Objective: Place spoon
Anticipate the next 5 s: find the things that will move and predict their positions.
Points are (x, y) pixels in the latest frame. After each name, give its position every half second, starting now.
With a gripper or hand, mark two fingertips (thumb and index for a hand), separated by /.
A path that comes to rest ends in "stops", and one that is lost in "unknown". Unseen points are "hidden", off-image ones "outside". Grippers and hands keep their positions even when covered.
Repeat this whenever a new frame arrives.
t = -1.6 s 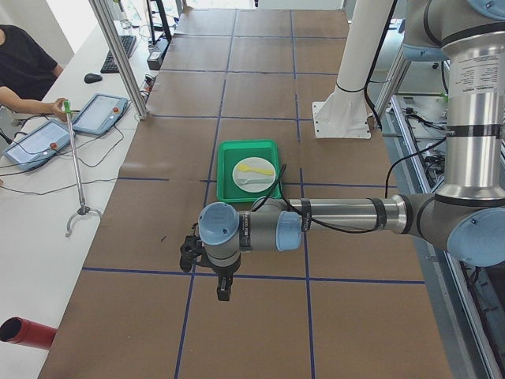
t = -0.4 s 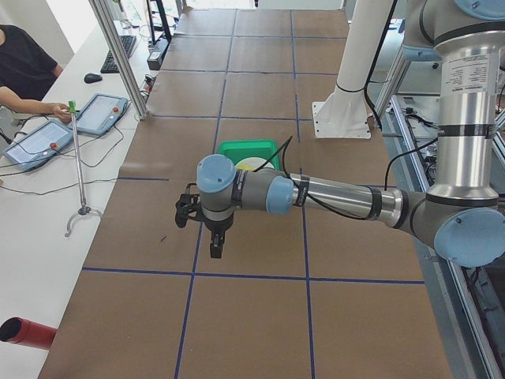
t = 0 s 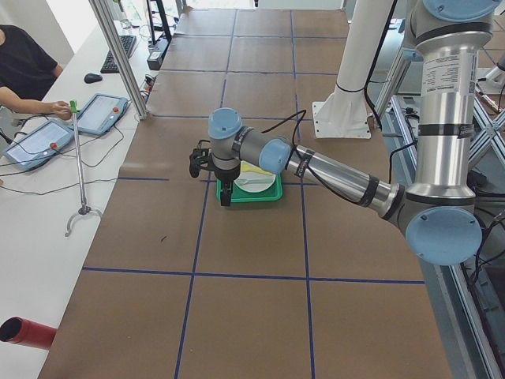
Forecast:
yellow plastic spoon: (255, 170) (255, 170) (255, 170) (255, 170) (255, 170) (255, 170) (255, 170) (254, 167) (253, 162) (252, 153) (250, 152)
black robot gripper: (225, 206)/(226, 202) (232, 183)/(233, 180) (239, 168)/(240, 164) (245, 172)/(246, 168) (251, 176)/(251, 172) (252, 175)/(252, 171) (253, 173)/(253, 170) (253, 170)/(253, 167) (253, 165)/(253, 162) (250, 155)/(250, 152) (249, 154)/(249, 152)
human hand: (69, 104)/(72, 111) (70, 102)/(73, 108) (72, 100)/(74, 106) (72, 99)/(74, 106) stops

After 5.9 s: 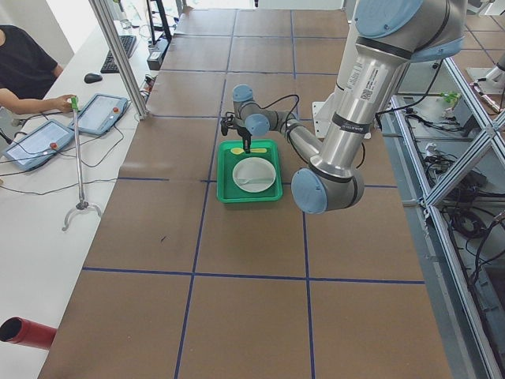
black robot gripper: (247, 152)/(247, 150) (247, 154)/(247, 150) (241, 146)/(242, 142) (220, 159)/(219, 155) (200, 174)/(195, 168) (210, 237)/(207, 231) (220, 290)/(219, 285) (226, 298)/(226, 293) stops

